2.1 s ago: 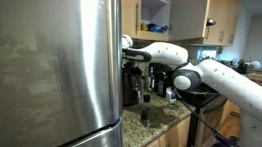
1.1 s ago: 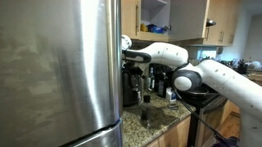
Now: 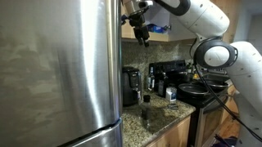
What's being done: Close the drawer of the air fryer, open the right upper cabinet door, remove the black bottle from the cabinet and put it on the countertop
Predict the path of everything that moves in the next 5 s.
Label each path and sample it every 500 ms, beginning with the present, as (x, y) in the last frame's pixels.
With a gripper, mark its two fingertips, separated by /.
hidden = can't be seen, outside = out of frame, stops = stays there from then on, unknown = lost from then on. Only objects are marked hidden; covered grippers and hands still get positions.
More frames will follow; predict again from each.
gripper: (147, 47)/(141, 45) (147, 42)/(143, 39) (139, 48)/(140, 43) (148, 36)/(151, 29) (173, 6)/outside (171, 8)/outside (175, 7)/outside (146, 12)/(152, 6) (145, 1)/outside (144, 2)/outside outside

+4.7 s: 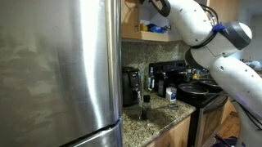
gripper: (142, 2)/outside outside outside outside outside outside outside outside outside outside outside

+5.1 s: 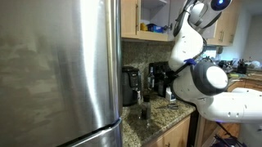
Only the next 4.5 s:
gripper: outside outside (181, 2)/(194, 1) (175, 7)/(187, 7) outside outside outside outside outside/(220, 0) outside

